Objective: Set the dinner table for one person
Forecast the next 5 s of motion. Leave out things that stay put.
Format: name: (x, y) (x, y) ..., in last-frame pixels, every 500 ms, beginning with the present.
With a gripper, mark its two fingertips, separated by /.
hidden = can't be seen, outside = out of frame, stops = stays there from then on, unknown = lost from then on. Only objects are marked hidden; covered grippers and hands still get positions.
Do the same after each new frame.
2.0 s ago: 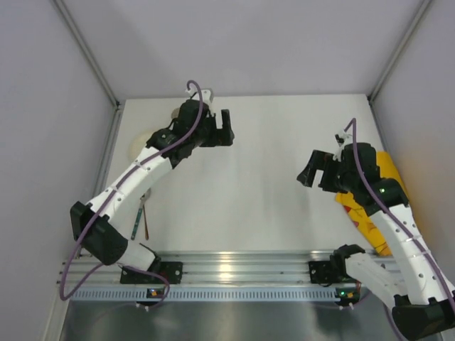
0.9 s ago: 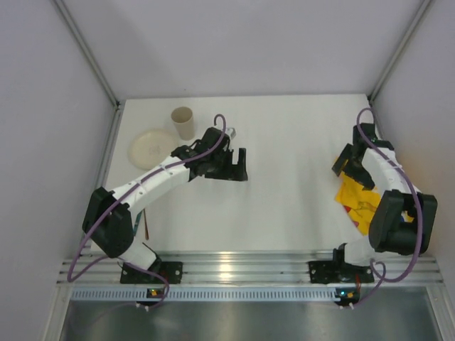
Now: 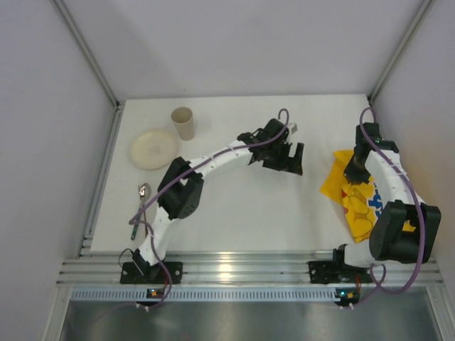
yellow Pikachu placemat: (367, 198) (367, 200) (368, 200) (339, 194) (308, 190) (294, 191) (284, 193) (284, 193) (284, 193) (277, 186) (251, 174)
beige cup: (183, 123) (183, 123) (183, 123) (183, 123) (183, 123) (183, 123) (183, 123) (183, 123) (183, 123) (183, 123) (149, 109)
robot's left gripper: (281, 170)/(301, 174) (310, 190)/(328, 192) (330, 199)/(330, 199) (286, 182)/(286, 182) (229, 150)/(229, 150) (206, 194)/(206, 194) (206, 172)/(229, 166) (228, 152)/(248, 153) (244, 154)/(247, 154) (229, 144)/(229, 144) (198, 145)/(217, 138)
robot's right gripper: (353, 183)/(353, 183) (352, 190)/(352, 190) (349, 193)/(349, 193) (348, 184)/(349, 185) (321, 186)/(343, 198) (323, 147)/(346, 160) (315, 189)/(337, 203) (316, 194)/(339, 207) (316, 196)/(339, 209) stops

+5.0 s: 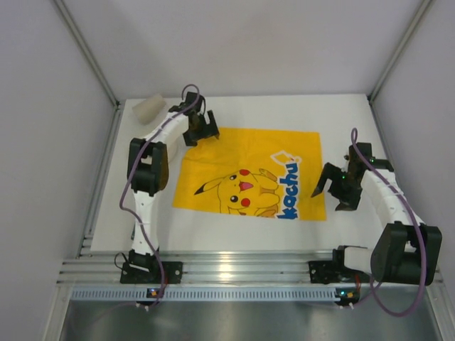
beige cup: (149, 109) (142, 99) (141, 102) hidden hidden (135, 104) (137, 110) (142, 120) (150, 127) stops
cream round plate: (153, 149) (153, 149) (152, 149) (152, 149) (152, 149) (152, 149) (152, 149) (152, 149) (157, 156) (160, 159) (160, 160)
robot's left gripper: (198, 145)/(217, 138) (199, 145)/(220, 139) (172, 113)/(193, 104) (149, 115)/(164, 103) (150, 99)/(153, 88) (133, 107)/(131, 97) (114, 94)/(127, 81) (110, 117)/(122, 102) (134, 130)/(140, 117) (134, 133)/(139, 120) (132, 137)/(136, 124)
robot's right gripper: (313, 196)/(336, 209) (308, 197)/(330, 209) (301, 199)/(322, 211) (286, 189)/(308, 199) (269, 182)/(292, 189) (269, 184)/(291, 190) (269, 185)/(291, 190) (273, 189)/(295, 193) (274, 192)/(297, 196) stops

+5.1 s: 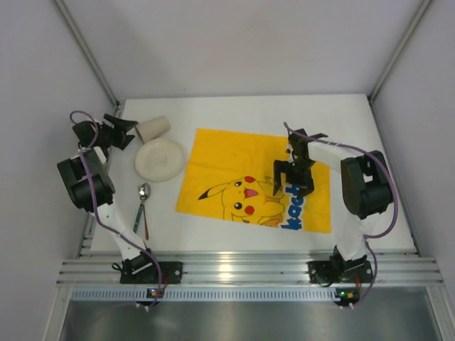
yellow Pikachu placemat: (256, 180) (256, 180) (253, 164) (263, 173) (249, 171) stops
beige cup: (153, 129) (159, 126) (153, 129) (190, 136) (217, 126) (256, 120) (284, 151) (286, 153) stops
robot's left gripper: (135, 135)/(137, 122) (158, 119)/(158, 117) (155, 122)/(156, 121) (194, 131)/(196, 130) (224, 122)/(226, 121) (264, 120)/(267, 120) (288, 157)/(290, 158) (280, 149)/(294, 159) (291, 153)/(306, 164) (293, 131)/(315, 142) (213, 119)/(241, 122)
robot's right gripper: (274, 195)/(297, 199) (275, 194)/(298, 198) (276, 169)/(298, 168) (282, 186)/(305, 186) (265, 186)/(287, 184) (276, 149)/(303, 148) (311, 181)/(342, 183) (310, 185)/(340, 186) (308, 187)/(338, 188) (307, 183)/(337, 185) (289, 149)/(316, 152)

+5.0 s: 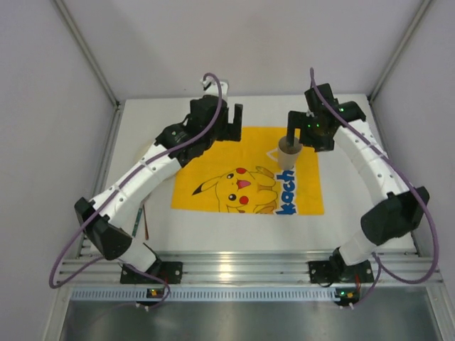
beige cup: (289, 153) (288, 151) (287, 144) (291, 138) stops
cream round plate: (159, 160) (159, 160) (159, 160) (159, 160) (159, 157) (161, 157) (175, 154) (182, 148) (211, 152) (247, 163) (247, 172)
robot's left gripper: (210, 123)/(238, 126) (151, 167)/(175, 159) (145, 182)/(164, 169) (148, 180)/(166, 168) (152, 178)/(167, 166) (151, 177)/(163, 165) (155, 179)/(161, 173) (161, 163)/(161, 163) (192, 147)/(192, 147) (223, 164)/(224, 163) (200, 164)/(216, 159)
robot's right gripper: (289, 147)/(315, 150) (293, 140)/(305, 142) (301, 132)/(301, 132) (304, 135)/(304, 135) (294, 141)/(316, 145) (300, 130)/(326, 136) (302, 139)/(328, 143) (305, 132)/(332, 137) (305, 142)/(332, 146) (315, 154)/(343, 159) (317, 160)/(344, 166)

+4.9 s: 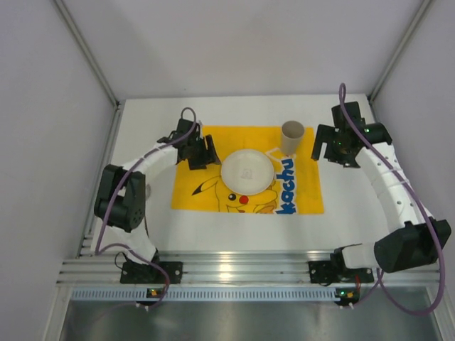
green-handled spoon: (140, 210) (140, 210) (140, 210) (141, 209) (145, 197) (162, 177) (213, 164) (248, 158) (268, 159) (278, 173) (286, 187)
copper fork: (144, 212) (144, 212) (144, 212) (145, 210) (148, 203) (149, 200) (149, 200) (149, 200) hidden hidden (149, 200)
robot's left gripper: (206, 167)/(220, 162) (146, 190)/(166, 178) (136, 202)/(156, 192) (143, 195)/(154, 191) (142, 177)/(152, 173) (154, 161)/(163, 156) (212, 144)/(221, 142) (242, 143)/(252, 139) (266, 135)/(276, 131) (259, 142)/(280, 133) (168, 153)/(190, 142)
robot's right gripper: (317, 159)/(345, 164) (309, 170)/(335, 176) (303, 173)/(328, 178) (303, 173)/(329, 177) (303, 171)/(329, 175) (304, 170)/(330, 174) (307, 176)/(334, 180) (272, 176)/(291, 177) (256, 174)/(267, 174) (272, 181)/(273, 181) (284, 204)/(285, 204)

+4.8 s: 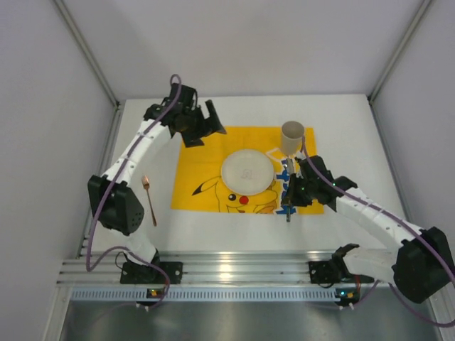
green-handled spoon: (289, 190) (283, 185) (278, 183) stops
copper fork: (149, 200) (149, 200) (149, 200) (149, 200) (150, 200) (152, 199) (164, 160) (198, 158) (210, 176) (210, 180) (210, 181)
robot's left gripper: (204, 143)/(225, 133) (151, 176)/(173, 166) (151, 178)/(174, 169) (141, 194)/(163, 184) (144, 202)/(163, 195) (153, 199)/(153, 199) (153, 167)/(153, 167) (213, 158)/(213, 158) (212, 173)/(212, 173) (208, 181)/(215, 180) (193, 149)/(217, 147)
robot's right gripper: (283, 202)/(284, 202) (279, 189)/(280, 189) (277, 185)/(290, 188) (284, 183)/(298, 185) (291, 186)/(305, 187) (298, 185)/(313, 186) (302, 172)/(318, 174) (306, 174)/(321, 176) (311, 181)/(327, 184) (312, 181)/(328, 184) (307, 164)/(334, 168)

